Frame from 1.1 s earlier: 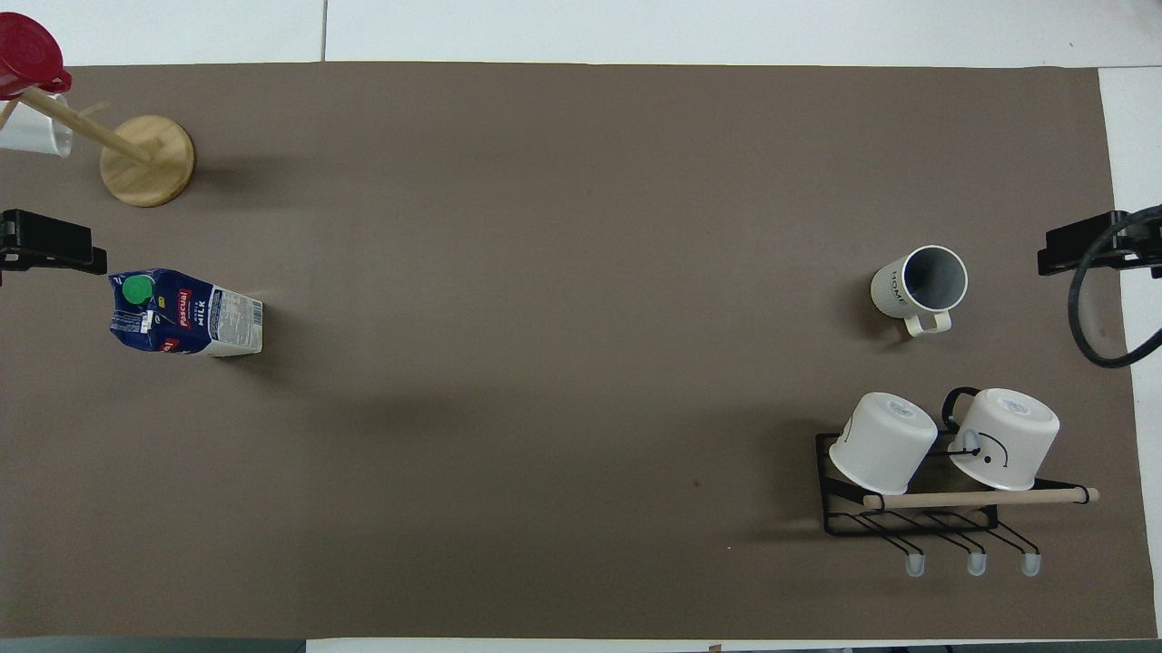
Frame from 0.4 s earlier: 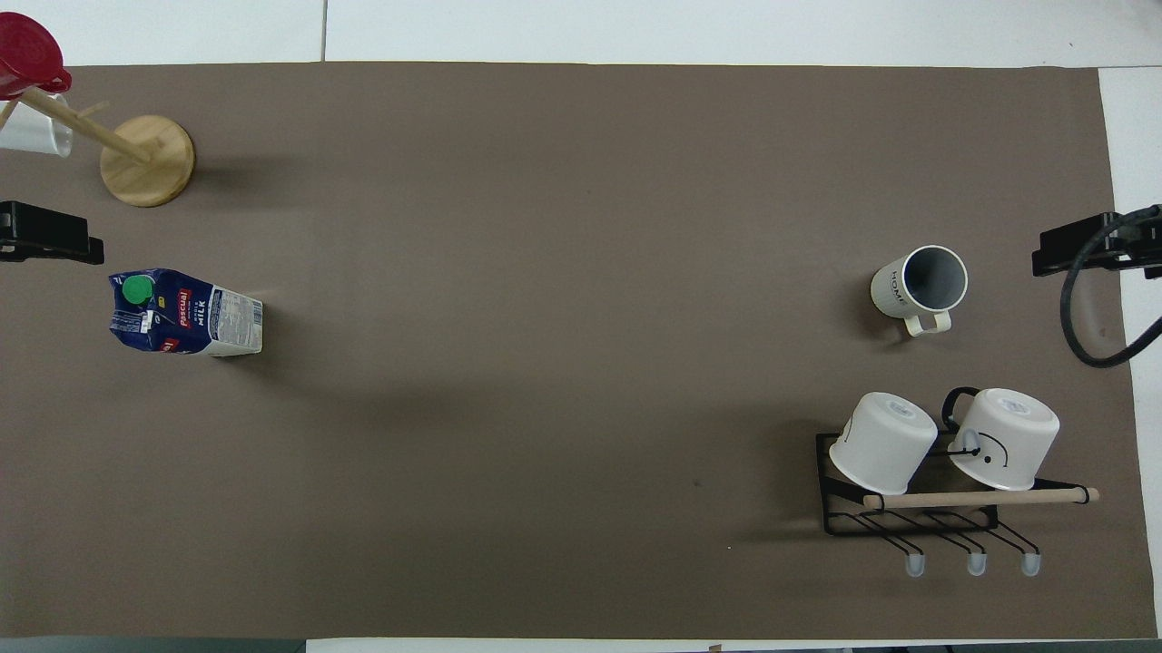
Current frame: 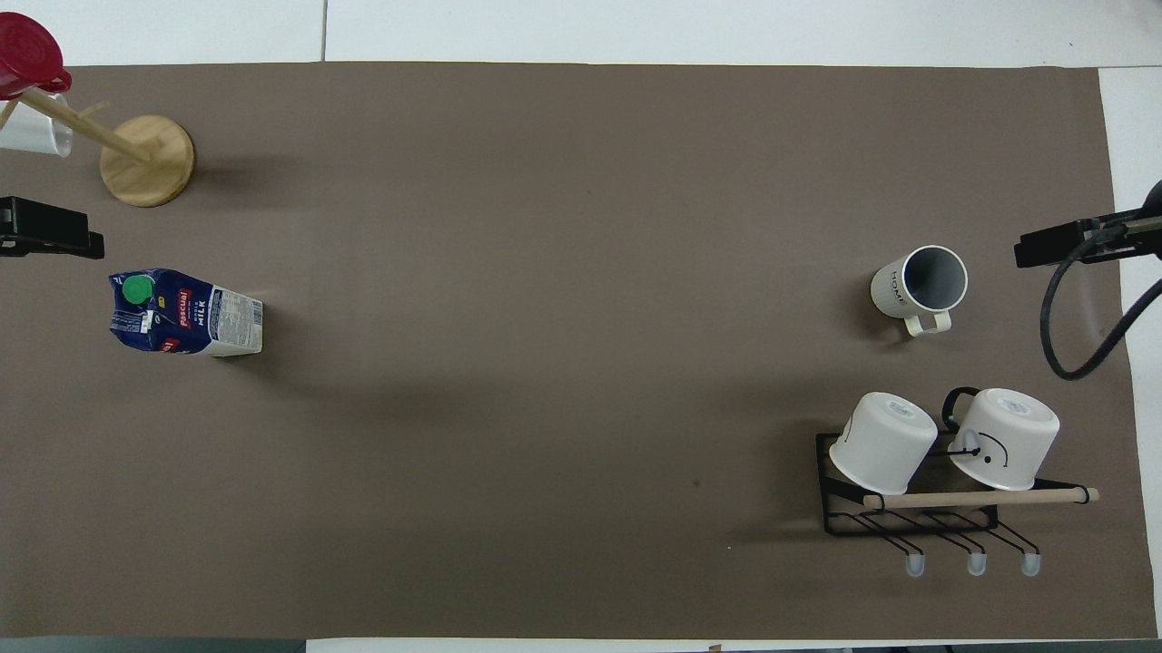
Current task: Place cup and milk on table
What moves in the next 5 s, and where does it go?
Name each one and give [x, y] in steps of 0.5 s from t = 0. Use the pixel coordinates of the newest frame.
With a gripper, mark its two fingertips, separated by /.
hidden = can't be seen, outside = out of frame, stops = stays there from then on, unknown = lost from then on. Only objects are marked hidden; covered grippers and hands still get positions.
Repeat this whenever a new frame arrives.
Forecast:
white mug with dark interior: [919, 287] [919, 287] [919, 287] [919, 287] [911, 277] [807, 249] [685, 277] [631, 307] [619, 314] stops
blue milk carton: [187, 314] [187, 314] [187, 314] [187, 314] [187, 314] [185, 314] [171, 298] [113, 280] [165, 270] [316, 269] [465, 280]
robot's left gripper: [91, 245]/outside [120, 252]/[28, 265] [166, 278]/[85, 291] [171, 284]/[93, 299] [179, 290]/[104, 305] [172, 293]/[127, 302] [148, 278]/[113, 285] [79, 259]/[38, 265] [123, 249]/[81, 253] [322, 244]/[283, 250] [483, 257]/[448, 267]
robot's right gripper: [1122, 244]/[1023, 256] [1028, 232]/[958, 263] [984, 253]/[926, 289] [961, 262]/[929, 282] [939, 268]/[936, 270] [841, 237]/[838, 239] [710, 266]/[708, 267] [659, 297]/[656, 298] [647, 304]/[644, 305] [675, 274]/[633, 288] [849, 216]/[765, 223]

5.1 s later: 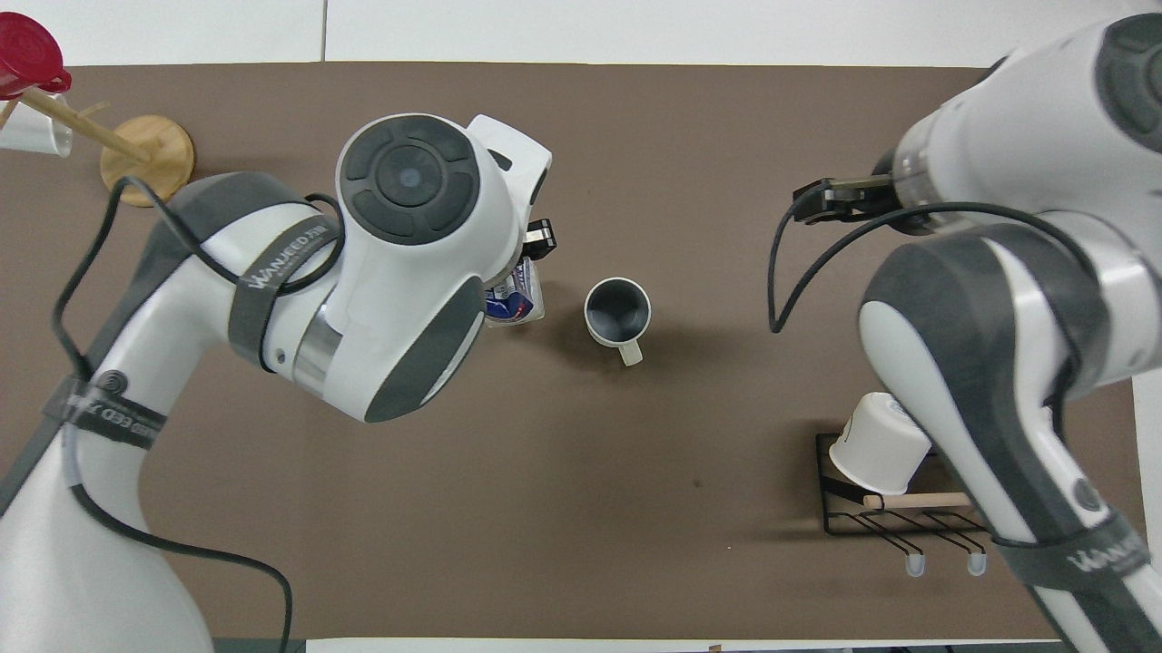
blue milk carton: [501, 283] [529, 287] [533, 299] stops
robot's left gripper: [510, 257]/[476, 268] [541, 261]/[508, 271] [543, 277]/[511, 287] [546, 292]/[513, 301] [547, 291]/[515, 300] [554, 286]/[504, 300] [498, 274]/[413, 298] [263, 235]/[172, 252] [95, 244]/outside [95, 262]/outside [102, 267]/[3, 279]
robot's right gripper: [906, 212]/[817, 214] [1103, 261]/[997, 248] [1119, 266]/[1011, 252] [1125, 260]/[1016, 254] [1119, 264]/[1011, 260] [1116, 265]/[1008, 261] [1115, 266]/[1007, 262] [1115, 266]/[1007, 262] [1116, 265]/[1008, 263] [1118, 266]/[1011, 264] [1127, 267]/[1019, 263]

